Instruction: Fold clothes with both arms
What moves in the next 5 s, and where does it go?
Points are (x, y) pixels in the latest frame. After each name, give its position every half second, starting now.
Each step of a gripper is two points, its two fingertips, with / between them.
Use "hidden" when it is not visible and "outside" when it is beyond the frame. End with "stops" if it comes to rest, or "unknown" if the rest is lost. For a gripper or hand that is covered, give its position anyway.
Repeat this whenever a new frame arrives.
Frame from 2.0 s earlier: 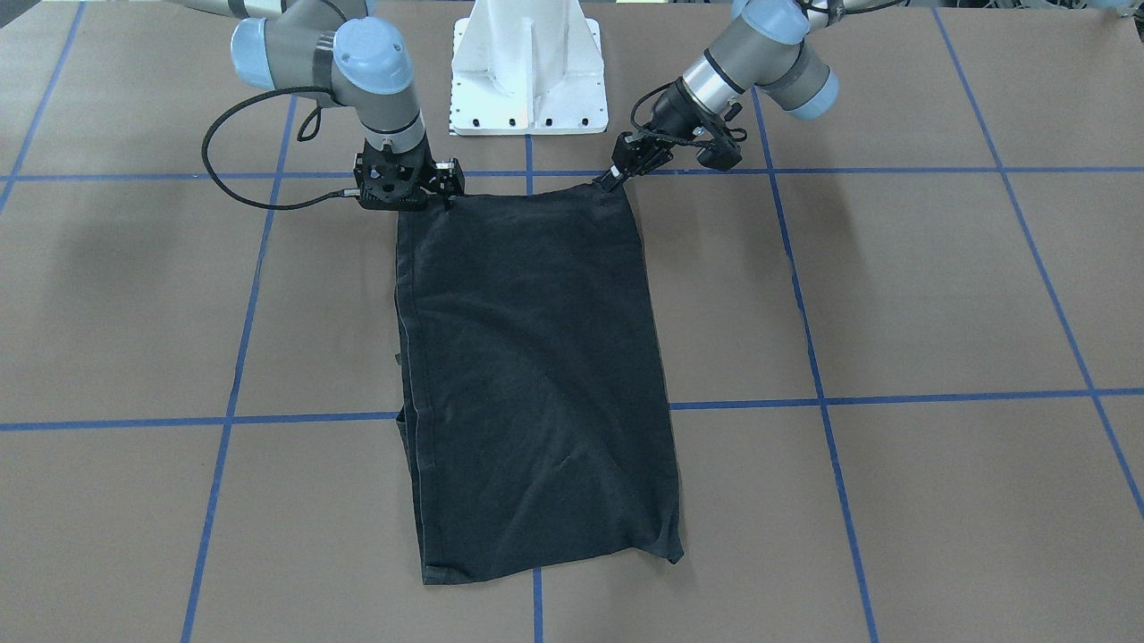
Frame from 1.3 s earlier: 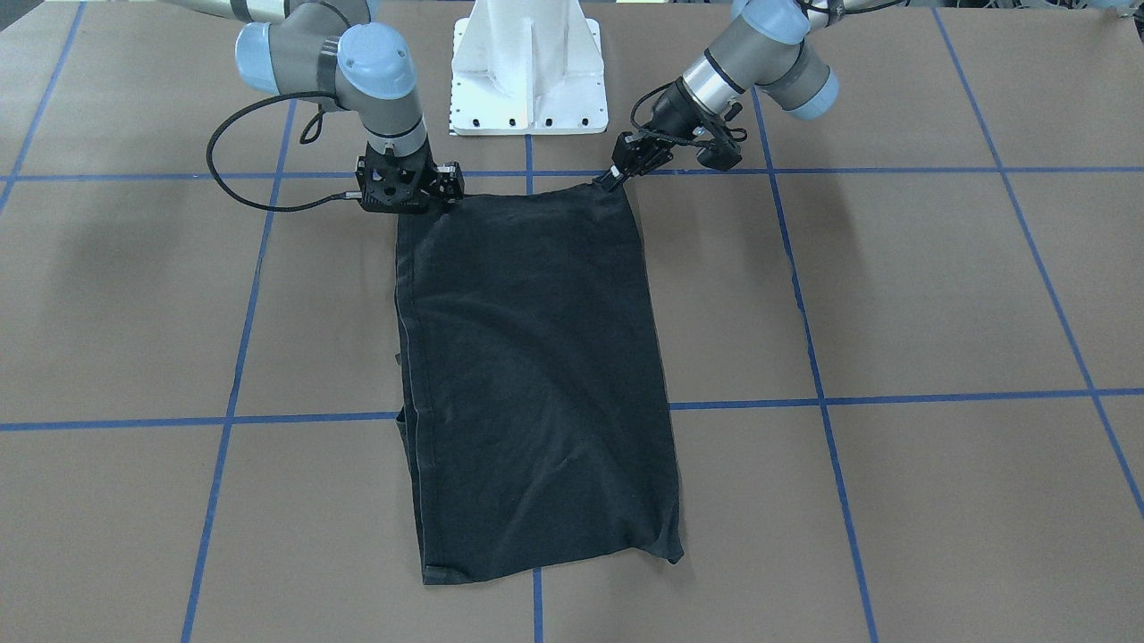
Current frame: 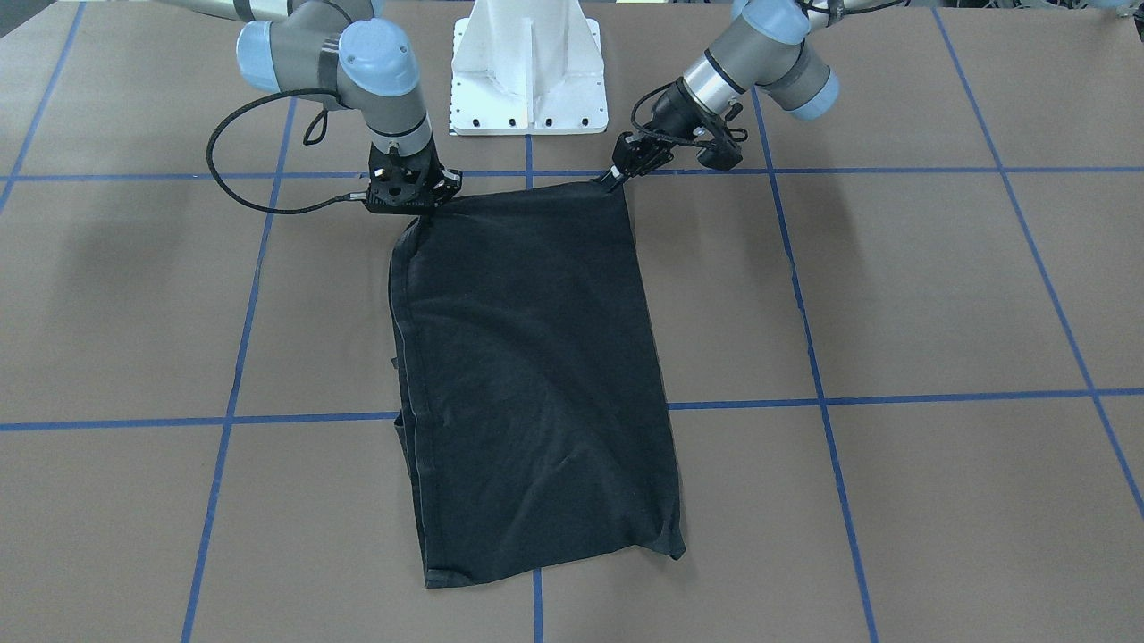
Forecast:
dark garment: (533, 386) (533, 385) (532, 376) (525, 343) (518, 310) (513, 291) (515, 315) (517, 339) (518, 361) (516, 370) (514, 375)
robot's left gripper: (605, 190)/(605, 190) (605, 187)/(605, 187) (603, 176)/(602, 176) (604, 126)/(603, 125) (601, 103)/(600, 103) (606, 127)/(606, 126) (598, 210)/(597, 210) (629, 322)/(628, 322) (634, 360)/(633, 360) (647, 374)/(646, 374) (652, 370)/(626, 378)
robot's right gripper: (429, 213)/(424, 213) (434, 211)/(431, 211) (422, 181)/(419, 181) (411, 137)/(407, 137) (413, 114)/(410, 114) (417, 137)/(414, 137) (427, 213)/(423, 213) (437, 317)/(433, 317) (425, 386)/(421, 385) (404, 405)/(400, 404) (417, 410)/(383, 403)

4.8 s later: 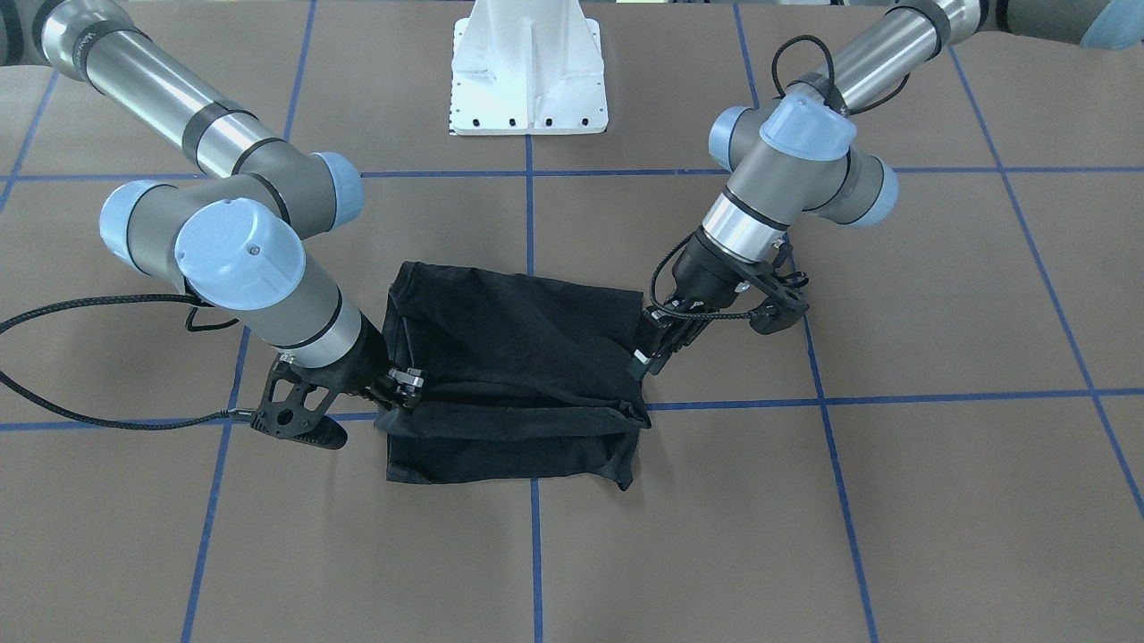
robot's left gripper: (648, 373)/(636, 377) (666, 368)/(627, 379) (716, 376)/(675, 390) (840, 359)/(783, 360) (965, 350)/(901, 352) (1026, 336)/(958, 336) outside/(1089, 304) outside outside outside outside
robot's right gripper: (405, 406)/(400, 405) (427, 412)/(368, 400) (426, 417)/(356, 408) (265, 437)/(181, 434) (106, 423)/(16, 425) (49, 399)/outside outside outside outside outside outside

